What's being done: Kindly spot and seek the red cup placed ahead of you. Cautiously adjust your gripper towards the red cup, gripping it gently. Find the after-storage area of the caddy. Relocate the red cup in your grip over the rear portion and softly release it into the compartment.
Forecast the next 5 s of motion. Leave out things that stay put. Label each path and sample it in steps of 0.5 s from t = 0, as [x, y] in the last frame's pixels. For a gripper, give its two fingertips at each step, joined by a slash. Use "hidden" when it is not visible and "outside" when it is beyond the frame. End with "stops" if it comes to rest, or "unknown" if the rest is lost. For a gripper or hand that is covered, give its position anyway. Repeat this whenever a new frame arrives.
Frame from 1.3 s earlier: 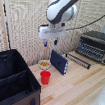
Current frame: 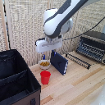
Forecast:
red cup: [45, 77] [45, 77] [45, 77] [46, 77] [46, 77] [47, 76] [45, 64] [42, 52] [34, 43] [24, 34] [13, 34]
gripper: [54, 55]/[45, 58] [55, 62]/[46, 65] [55, 69]/[47, 72] [56, 75]/[48, 78] [54, 78]/[50, 80] [51, 76]/[51, 76] [50, 65]/[50, 65] [47, 53]/[47, 53] [39, 43]/[38, 43] [29, 34]/[28, 34] [16, 33]/[16, 33]

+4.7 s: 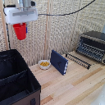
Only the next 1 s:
red cup: [20, 31] [8, 36] [4, 47]
gripper: [24, 32]/[24, 32] [12, 36]/[11, 36] [7, 47]/[6, 47]

